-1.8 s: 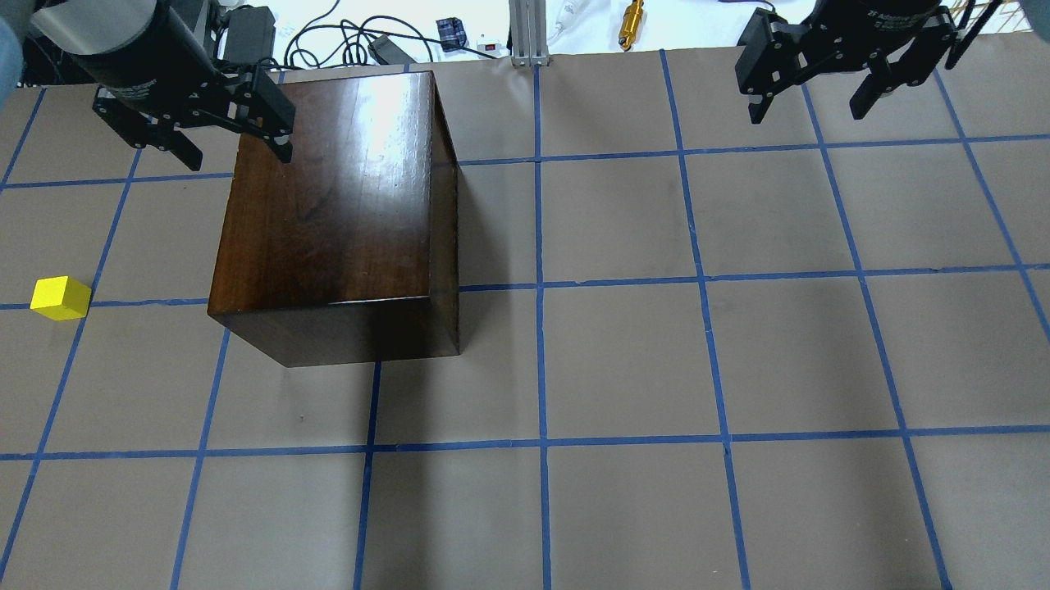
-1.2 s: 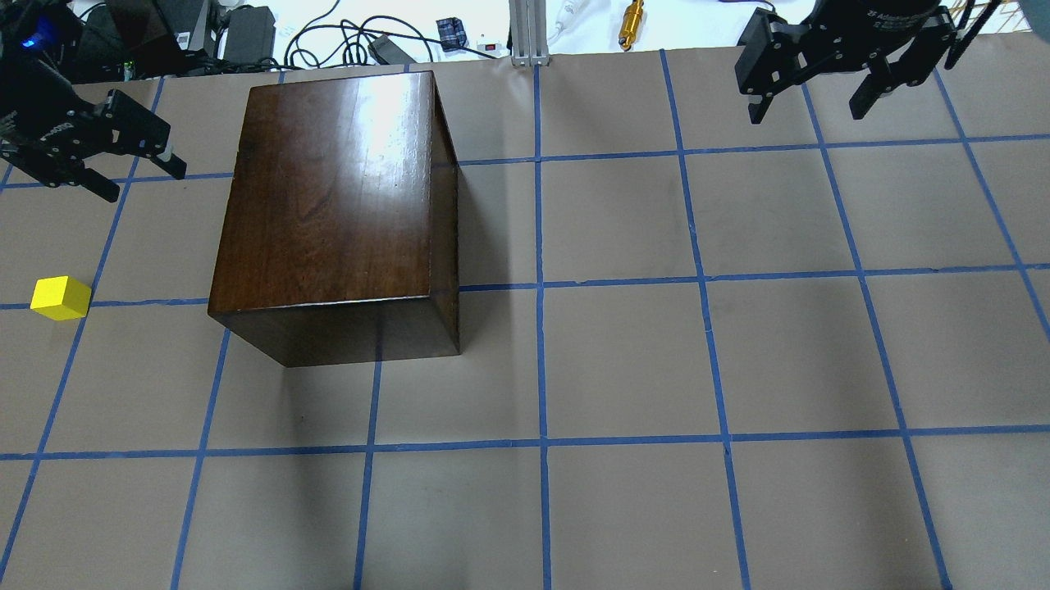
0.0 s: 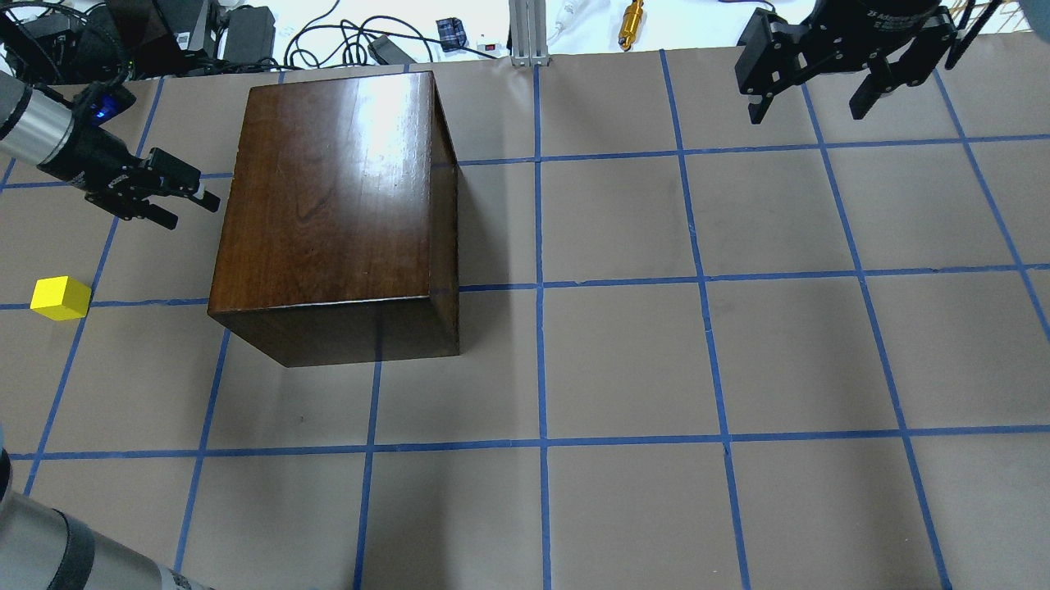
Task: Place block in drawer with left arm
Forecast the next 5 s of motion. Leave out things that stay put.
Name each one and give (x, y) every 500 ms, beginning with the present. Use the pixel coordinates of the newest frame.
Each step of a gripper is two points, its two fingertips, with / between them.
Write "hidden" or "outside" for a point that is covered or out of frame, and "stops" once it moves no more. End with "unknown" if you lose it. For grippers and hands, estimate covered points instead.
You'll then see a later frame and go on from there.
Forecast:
wooden drawer with pale interior: hidden hidden hidden hidden hidden (317, 214) (303, 215) (287, 218) (273, 220) (260, 222) (250, 223)
robot's left gripper: (191, 227)/(229, 210) (199, 231)/(236, 214) (207, 237)/(244, 219) (212, 240)/(248, 222) (207, 238)/(244, 221) (193, 239)/(232, 226) (181, 239)/(222, 227) (162, 243)/(203, 230) (147, 246)/(189, 231) (132, 250)/(174, 234) (122, 252)/(164, 235)

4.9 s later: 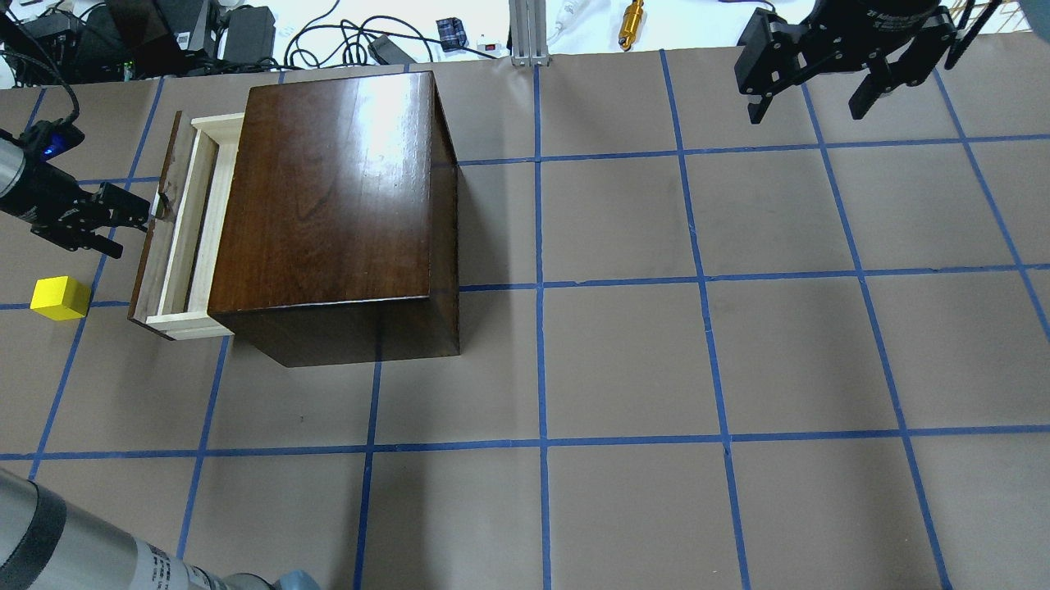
robot's left gripper: (124, 252)/(165, 235) (118, 254)/(159, 237) (112, 249)/(153, 233) (98, 238)/(141, 222) (32, 226)/(78, 218) (7, 228)/(43, 246) (26, 223)/(35, 267) (62, 249)/(57, 299) (50, 270)/(43, 319) (54, 277)/(46, 326) (65, 277)/(59, 325)

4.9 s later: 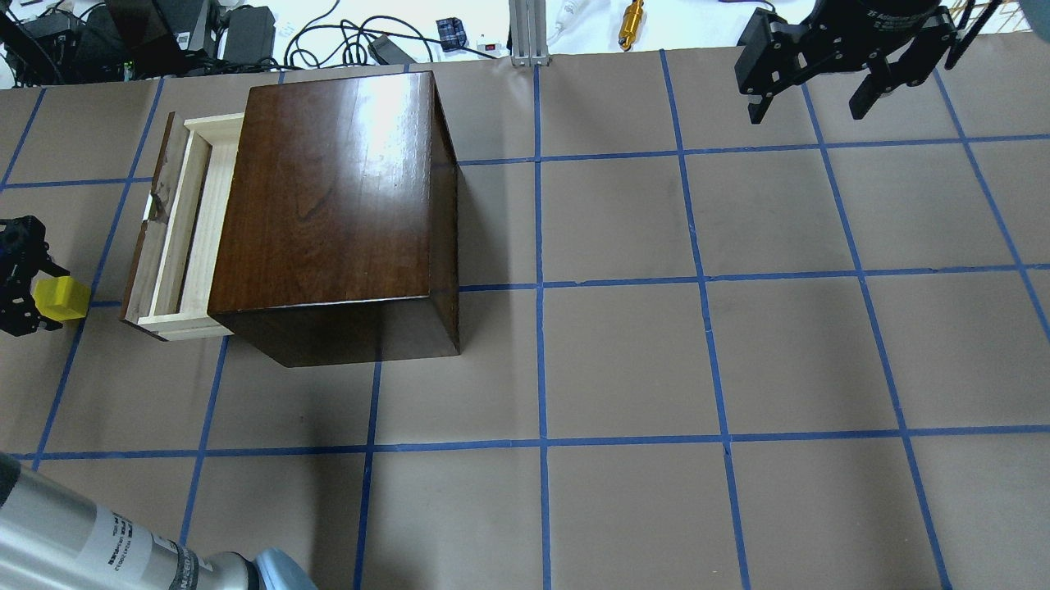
yellow block: (61, 298) (61, 298) (61, 297) (62, 297) (61, 295) (39, 287) (14, 248) (58, 219) (131, 197) (187, 182) (188, 190)
robot's left gripper: (63, 277)/(57, 325) (68, 277)/(62, 325) (68, 278)/(61, 324) (69, 281)/(63, 319) (71, 286)/(66, 314) (51, 278)/(47, 307) (11, 243)/(3, 274) (50, 186)/(41, 220) (159, 169)/(151, 202) (197, 177)/(188, 209) (195, 183)/(186, 214)

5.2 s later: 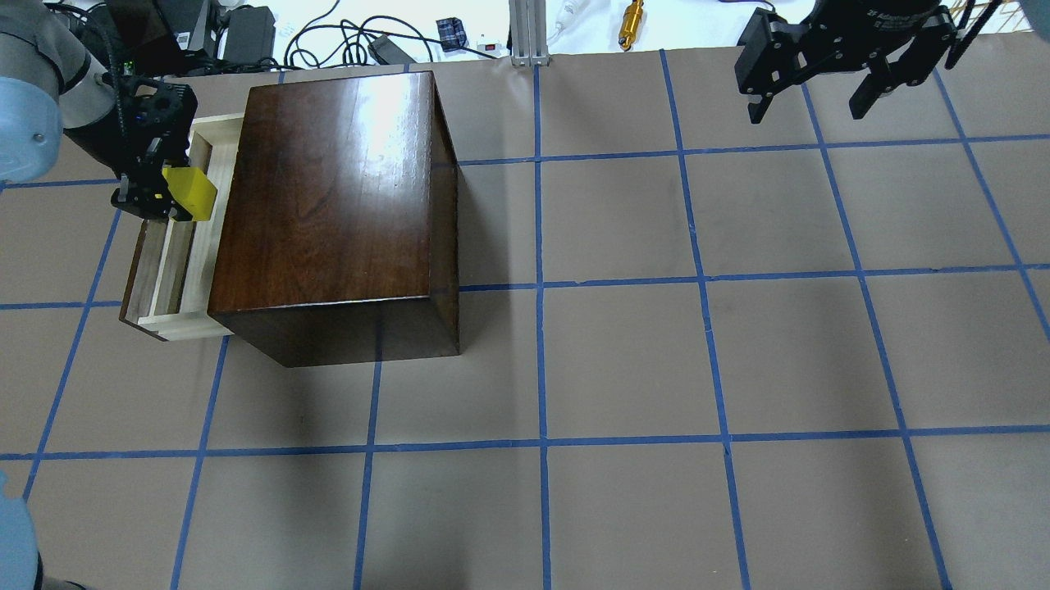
yellow block: (189, 193) (195, 198) (202, 206) (205, 219) stops
robot's left gripper: (196, 186)/(187, 217) (203, 191)/(194, 223) (210, 196)/(202, 228) (207, 193)/(198, 238) (186, 171)/(181, 222) (186, 153)/(201, 204) (219, 147)/(256, 195) (225, 135)/(282, 169) (222, 138)/(297, 151) (236, 159)/(318, 155) (252, 166)/(334, 156)

